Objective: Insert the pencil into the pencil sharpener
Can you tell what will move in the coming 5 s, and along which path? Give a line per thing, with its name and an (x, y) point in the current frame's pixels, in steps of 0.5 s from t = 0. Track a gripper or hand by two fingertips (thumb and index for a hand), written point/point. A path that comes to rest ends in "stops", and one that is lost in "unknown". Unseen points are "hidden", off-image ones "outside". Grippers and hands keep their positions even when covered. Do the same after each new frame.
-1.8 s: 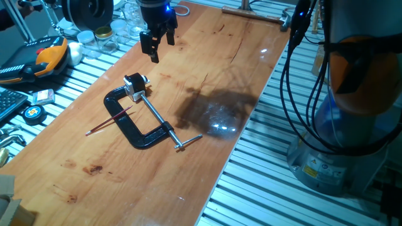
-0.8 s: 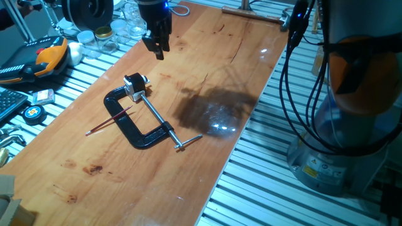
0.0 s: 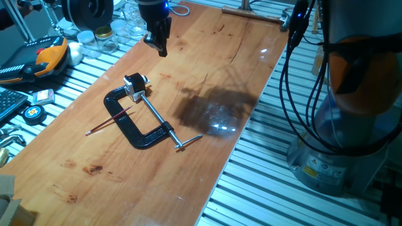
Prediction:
human hand: (31, 9)/(34, 4) (31, 9)/(34, 5) (31, 10)/(34, 6) (31, 12)/(33, 7) (30, 14)/(33, 9) (29, 15)/(32, 10) (28, 17)/(31, 12) (28, 18)/(30, 13) (33, 12)/(35, 6) stops
gripper: (162, 54)/(162, 54) (161, 56)/(163, 55) (162, 56)/(162, 56) (161, 61)/(161, 61) (159, 67)/(159, 67) (154, 72)/(154, 72) (151, 76)/(151, 76) (147, 80)/(147, 80) (147, 80)/(147, 80) (147, 80)/(147, 80) (140, 84)/(140, 84)

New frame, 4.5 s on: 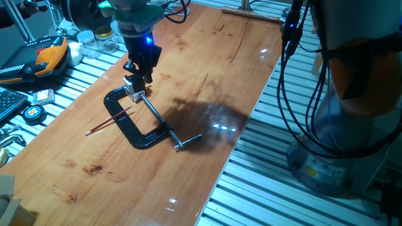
human hand: (36, 10)/(38, 5) (34, 12)/(36, 7) (31, 14)/(34, 9) (29, 15)/(32, 10) (27, 17)/(30, 12) (26, 18)/(28, 13) (25, 19)/(28, 14) (26, 17)/(29, 12) (30, 11)/(33, 6) stops
gripper: (147, 80)/(147, 80) (139, 84)/(139, 84) (132, 92)/(132, 92) (128, 98)/(128, 98) (125, 104)/(125, 104) (123, 108)/(123, 108) (120, 108)/(120, 108) (120, 109)/(120, 109) (121, 109)/(121, 109) (120, 109)/(120, 109) (117, 115)/(117, 115)

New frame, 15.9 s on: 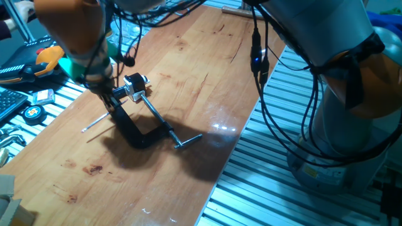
red pencil: (105, 116) (95, 112) (95, 108) (97, 103) (99, 102) stops
gripper: (111, 109)/(112, 110) (103, 105)/(104, 106) (102, 100)/(103, 101) (104, 96)/(105, 98) (107, 95)/(108, 96) (107, 95)/(108, 96) (107, 95)/(108, 96) (106, 94)/(107, 96) stops

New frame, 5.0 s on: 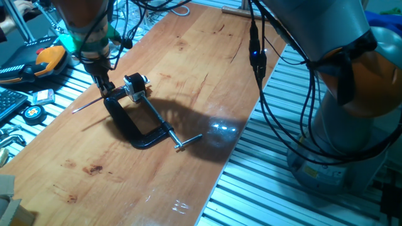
red pencil: (98, 100) (101, 100) (103, 100) (104, 100) (105, 99) (106, 98) (108, 98) stops
human hand: (26, 15)/(30, 8) (29, 14)/(34, 7) (30, 13)/(37, 7) stops
gripper: (104, 95)/(105, 96) (105, 95)/(106, 96) (108, 95)/(109, 97) (108, 95)/(109, 96) (109, 94)/(110, 96) (111, 94)/(112, 95) (112, 93)/(113, 95) (114, 93)/(115, 94) stops

